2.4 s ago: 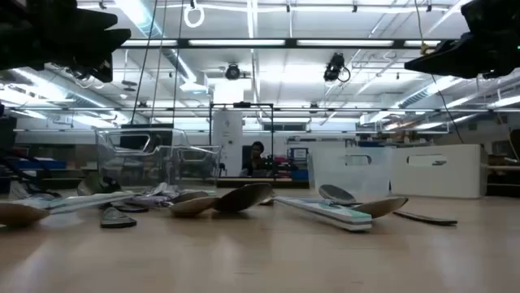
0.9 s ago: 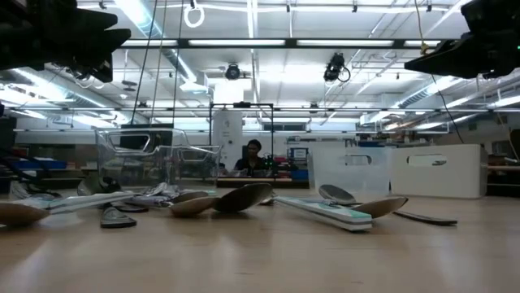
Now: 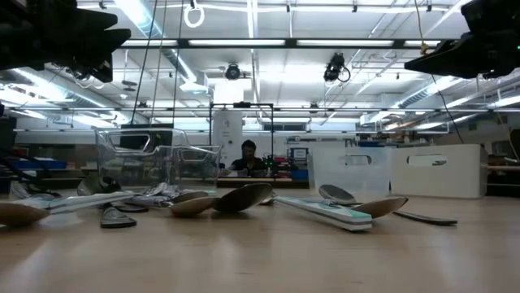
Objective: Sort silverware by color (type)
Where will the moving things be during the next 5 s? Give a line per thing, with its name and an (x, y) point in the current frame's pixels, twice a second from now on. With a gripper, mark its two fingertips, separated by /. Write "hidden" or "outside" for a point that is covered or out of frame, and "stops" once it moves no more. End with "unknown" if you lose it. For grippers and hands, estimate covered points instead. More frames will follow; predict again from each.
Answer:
robot's left gripper: (130, 35)/(117, 21) (130, 30)/(117, 16) (127, 14)/outside (136, 25)/(126, 9) (156, 47)/(149, 33) (166, 69)/(158, 47) (158, 95)/(152, 77) (158, 102)/(154, 85) (153, 113)/(149, 99) (147, 119)/(141, 104) (141, 120)/(132, 105)
robot's right gripper: (412, 68)/(404, 68) (412, 68)/(404, 68) (409, 31)/(404, 35) (415, 12)/(405, 28) (419, 3)/(402, 25) (370, 83)/(367, 97) (343, 109)/(344, 117) (330, 127)/(336, 131) (340, 166)/(355, 166) (351, 207)/(371, 204) (364, 210)/(366, 210)

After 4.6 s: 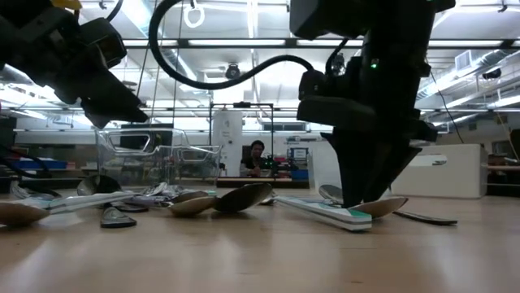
silver metal spoon: (383, 206) (388, 206) (379, 174) (353, 129) (341, 120) (348, 147) (354, 173) (354, 185) stops
robot's left gripper: (146, 119)/(139, 104) (140, 122)/(131, 107) (143, 122)/(135, 108) (143, 122)/(136, 107) (139, 128)/(132, 115) (138, 131)/(132, 119) (139, 131)/(132, 119) (138, 132)/(131, 119) (128, 130)/(123, 116) (118, 140)/(117, 127) (0, 160)/outside
robot's right gripper: (354, 209)/(372, 206) (367, 208)/(368, 208) (357, 169)/(357, 169) (338, 115)/(338, 115) (336, 119)/(336, 119) (340, 152)/(340, 152) (345, 173)/(346, 173) (339, 172)/(345, 174) (318, 148)/(327, 149) (308, 116)/(314, 116) (290, 90)/(293, 92)

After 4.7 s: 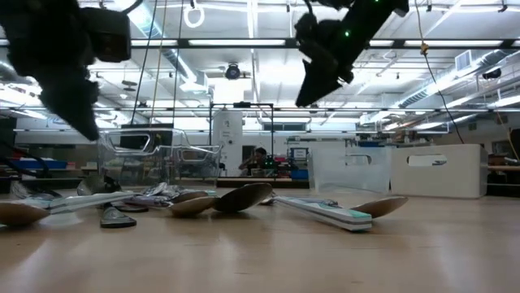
white-handled spoon: (20, 203) (20, 203) (20, 203) (20, 203) (19, 197) (33, 150) (74, 95) (116, 96) (159, 96) (173, 112) (156, 144)
robot's left gripper: (92, 139)/(86, 122) outside outside outside outside outside (84, 95)/(84, 95) (138, 86)/(139, 86) (160, 96)/(161, 97) (168, 126)/(169, 126) (146, 160)/(147, 160)
robot's right gripper: (296, 103)/(302, 104) (292, 98)/(294, 100) (300, 111)/(302, 113) (294, 105)/(296, 107) (295, 103)/(296, 107) (304, 114)/(306, 118) (309, 117)/(309, 122) (327, 126)/(327, 130) (339, 126)/(339, 130) (337, 123)/(338, 126) (315, 108)/(315, 112)

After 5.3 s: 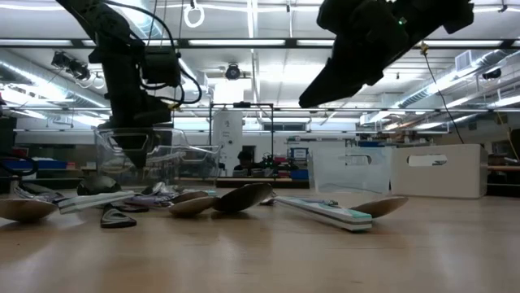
white-handled spoon: (146, 163) (146, 181) stops
spoon with white and teal handle: (307, 209) (307, 209) (307, 209) (307, 209) (307, 209) (307, 209) (307, 209) (307, 209) (309, 202) (301, 182) (283, 103)
purple-handled spoon: (345, 206) (345, 206) (345, 206) (345, 206) (345, 206) (345, 206) (345, 206) (347, 205) (354, 203) (361, 201) (362, 201)
robot's left gripper: (140, 167)/(142, 167) (145, 164)/(151, 164) (199, 115)/(202, 113) (200, 111)/(201, 106) (234, 132)/(230, 130) (269, 163)/(260, 163) (287, 178)/(274, 179) (282, 206)/(267, 209) (265, 213)/(263, 214) (265, 189)/(264, 189) (260, 103)/(259, 103)
robot's right gripper: (302, 101)/(301, 106) (293, 102)/(293, 107) (311, 122)/(309, 126) (332, 141)/(334, 144) (355, 148)/(357, 151) (399, 138)/(401, 141) (402, 99)/(403, 106) (400, 101)/(401, 108) (397, 102)/(398, 109) (395, 102)/(396, 108) (393, 103)/(393, 107)

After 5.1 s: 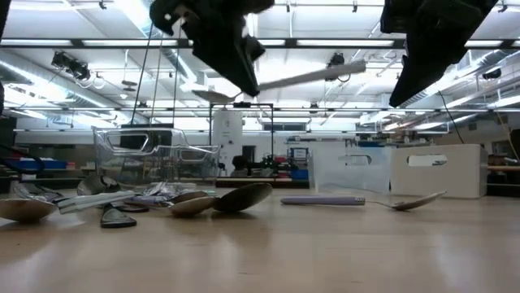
spoon with white and teal handle: (279, 84) (253, 67) (225, 95) (197, 124) (182, 126) (171, 146) (164, 163) (157, 179) (154, 186) stops
robot's left gripper: (254, 93)/(252, 92) (238, 74)/(238, 74) (214, 101)/(215, 101) (185, 124)/(185, 124) (170, 134)/(171, 135) (164, 144)/(165, 144) (157, 165)/(159, 165) (153, 172)/(161, 173) (178, 143)/(183, 146) (201, 120)/(205, 123) (214, 112)/(216, 112)
robot's right gripper: (393, 102)/(392, 107) (372, 85)/(371, 91) (345, 57)/(344, 63) (340, 70)/(340, 74) (338, 72)/(337, 78) (334, 61)/(332, 68) (336, 67)/(333, 73) (336, 65)/(333, 72) (338, 68)/(334, 75) (345, 81)/(342, 88) (369, 108)/(365, 115)

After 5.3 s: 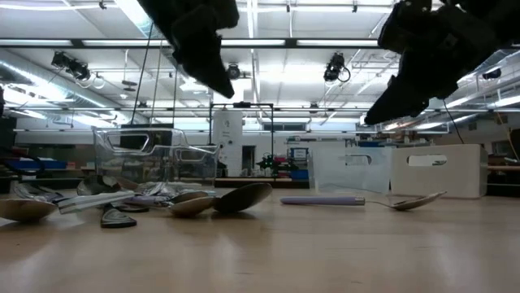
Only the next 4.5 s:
purple-handled spoon: (362, 201) (362, 201) (362, 201) (362, 201) (363, 183) (365, 152) (377, 116) (408, 104) (425, 123) (438, 153)
robot's left gripper: (232, 96)/(234, 93) (241, 75)/(237, 73) (200, 124)/(188, 125) (193, 112)/(177, 108) (191, 115)/(175, 112) (187, 124)/(172, 123) (186, 124)/(171, 124) (186, 124)/(172, 123) (210, 108)/(207, 104) (214, 105)/(207, 106)
robot's right gripper: (367, 118)/(365, 124) (340, 132)/(340, 136) (336, 175)/(337, 175) (359, 202)/(360, 200) (362, 210)/(362, 210) (364, 175)/(364, 176) (371, 111)/(372, 112) (410, 103)/(413, 102) (427, 123)/(430, 122) (442, 157)/(447, 156)

